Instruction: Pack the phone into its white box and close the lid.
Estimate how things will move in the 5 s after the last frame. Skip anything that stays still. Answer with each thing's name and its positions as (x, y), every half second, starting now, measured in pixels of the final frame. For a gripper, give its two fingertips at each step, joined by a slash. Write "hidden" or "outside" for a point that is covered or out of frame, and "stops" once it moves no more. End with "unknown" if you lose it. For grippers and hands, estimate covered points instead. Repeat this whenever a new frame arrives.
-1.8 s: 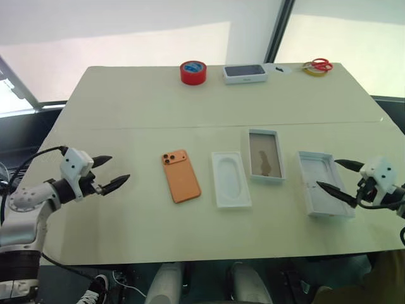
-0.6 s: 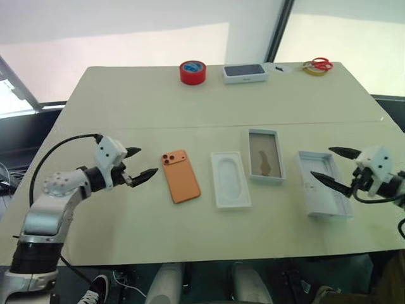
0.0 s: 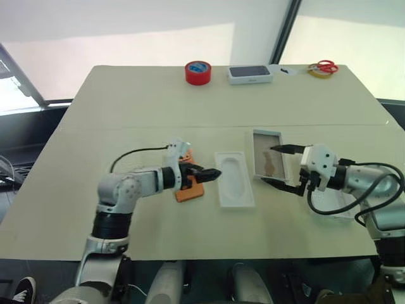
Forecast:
white moulded insert tray: (232, 179) (232, 179) (234, 177) (229, 163) (226, 148) (229, 144) (234, 151) (239, 159) (238, 163) (235, 163) (234, 163)
white box base with brown interior: (269, 157) (269, 157) (269, 157) (270, 157) (255, 159) (241, 163) (238, 164) (239, 165) (238, 165) (235, 165) (234, 165)
left gripper: (209, 170)/(221, 172) (230, 179)/(237, 181) (224, 179)/(227, 179) (216, 167)/(218, 166) (212, 154)/(214, 153) (215, 150)/(217, 149) (220, 156)/(222, 155) (227, 162)/(229, 161) (224, 156)/(228, 155) (184, 156)/(192, 165) (172, 162)/(179, 170)
right gripper: (270, 148)/(260, 178) (272, 151)/(262, 181) (273, 152)/(262, 181) (268, 162)/(263, 183) (252, 178)/(250, 187) (241, 176)/(239, 193) (262, 164)/(258, 186) (277, 162)/(271, 182) (263, 149)/(258, 163) (238, 157)/(236, 161) (222, 162)/(222, 164)

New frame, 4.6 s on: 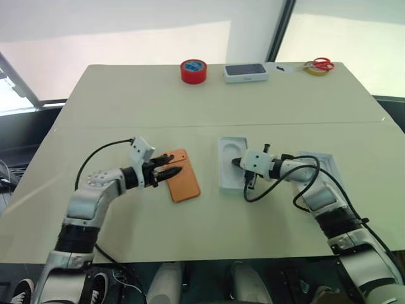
orange phone: (182, 176) (182, 176) (182, 176) (182, 176) (180, 175) (179, 174) (179, 171) (175, 165) (179, 158) (184, 149) (189, 147)
white moulded insert tray: (234, 163) (234, 163) (234, 163) (234, 163) (234, 163) (234, 163) (234, 163) (234, 163) (233, 163) (227, 161) (206, 165)
white box base with brown interior: (234, 165) (234, 165) (234, 165) (234, 165) (234, 165) (234, 165) (234, 165) (234, 165) (233, 164) (227, 163) (206, 167)
left gripper: (174, 156)/(183, 168) (171, 163)/(179, 170) (169, 171)/(174, 172) (168, 176)/(173, 173) (173, 174)/(179, 171) (177, 172)/(184, 169) (185, 172)/(188, 170) (182, 168)/(184, 167) (186, 163)/(188, 162) (190, 155)/(193, 153) (196, 153)/(198, 151)
right gripper: (232, 160)/(232, 162) (220, 162)/(219, 164) (208, 165)/(207, 167) (199, 168)/(198, 170) (197, 169)/(196, 171) (195, 171)/(195, 173) (193, 167)/(192, 170) (196, 155)/(195, 166) (228, 183)/(228, 201) (223, 184)/(223, 187) (201, 181)/(202, 197)

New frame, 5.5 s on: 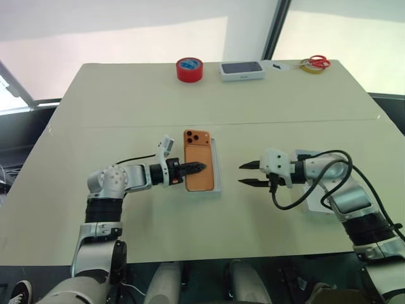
orange phone: (199, 160) (203, 162) (204, 165) (205, 165) (246, 167) (275, 176) (283, 179) (287, 180) (287, 180) (283, 179) (281, 178)
white box base with brown interior: (204, 167) (204, 167) (204, 167) (206, 167) (246, 169) (276, 177) (284, 180) (287, 182) (287, 182) (284, 181) (282, 180)
white box lid with orange phone picture: (322, 184) (322, 184) (322, 184) (322, 184) (328, 186) (332, 188) (337, 188) (346, 189) (350, 190) (348, 188) (344, 187)
left gripper: (204, 167)/(207, 166) (209, 165)/(212, 164) (194, 155)/(199, 152) (188, 167)/(190, 167) (228, 169)/(229, 170) (256, 178)/(257, 179) (262, 179)/(264, 180) (232, 164)/(238, 171) (194, 158)/(199, 177) (186, 165)/(187, 194) (187, 169)/(188, 200)
right gripper: (239, 167)/(238, 181) (236, 165)/(235, 178) (236, 160)/(234, 173) (235, 161)/(234, 165) (266, 172)/(265, 174) (293, 182)/(292, 184) (302, 184)/(302, 186) (312, 180)/(309, 189) (322, 184)/(314, 189) (320, 191)/(311, 191) (317, 195)/(313, 194)

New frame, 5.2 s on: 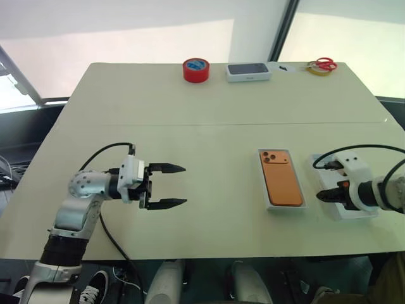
orange phone: (281, 178) (281, 178) (281, 178) (281, 178) (281, 178) (285, 178) (285, 178) (285, 178) (285, 178) (286, 178) (292, 181)
white box base with brown interior: (282, 180) (282, 180) (282, 180) (282, 180) (282, 180) (285, 181) (285, 181) (285, 181) (285, 181) (286, 181) (292, 183)
white box lid with orange phone picture: (343, 187) (335, 154) (309, 144) (282, 159) (256, 174) (268, 178) (276, 183) (274, 183) (277, 182) (279, 181) (285, 182)
left gripper: (186, 170)/(187, 200) (187, 171)/(188, 183) (201, 172)/(202, 174) (218, 171)/(218, 172) (234, 170)/(235, 171) (252, 168)/(252, 170) (261, 171)/(262, 172) (245, 186)/(245, 187) (258, 182)/(258, 183) (259, 179)/(260, 180) (257, 183)/(258, 184)
right gripper: (318, 196)/(316, 196) (316, 162)/(314, 162) (296, 152)/(294, 151) (273, 161)/(271, 160) (251, 171)/(249, 170) (284, 156)/(275, 158) (308, 146)/(295, 149) (299, 163)/(298, 164) (295, 171)/(294, 172) (298, 168)/(298, 169) (298, 165)/(298, 166)

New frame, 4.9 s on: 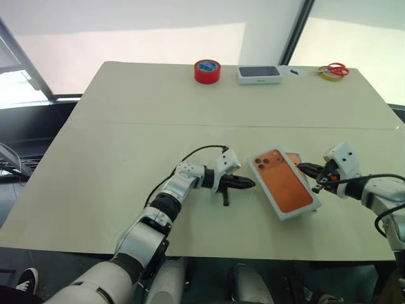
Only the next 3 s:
white box lid with orange phone picture: (283, 182) (289, 181) (292, 180) (293, 179) (294, 179) (292, 180) (290, 179)
left gripper: (255, 184)/(256, 185) (265, 179)/(265, 181) (267, 173)/(268, 174) (268, 167)/(268, 168) (271, 161)/(272, 163) (266, 164)/(268, 170) (252, 141)/(264, 161)
right gripper: (297, 165)/(297, 166) (302, 165)/(302, 166) (306, 162)/(306, 163) (308, 159)/(307, 160) (303, 151)/(303, 152) (302, 167)/(298, 172) (299, 149)/(281, 168)

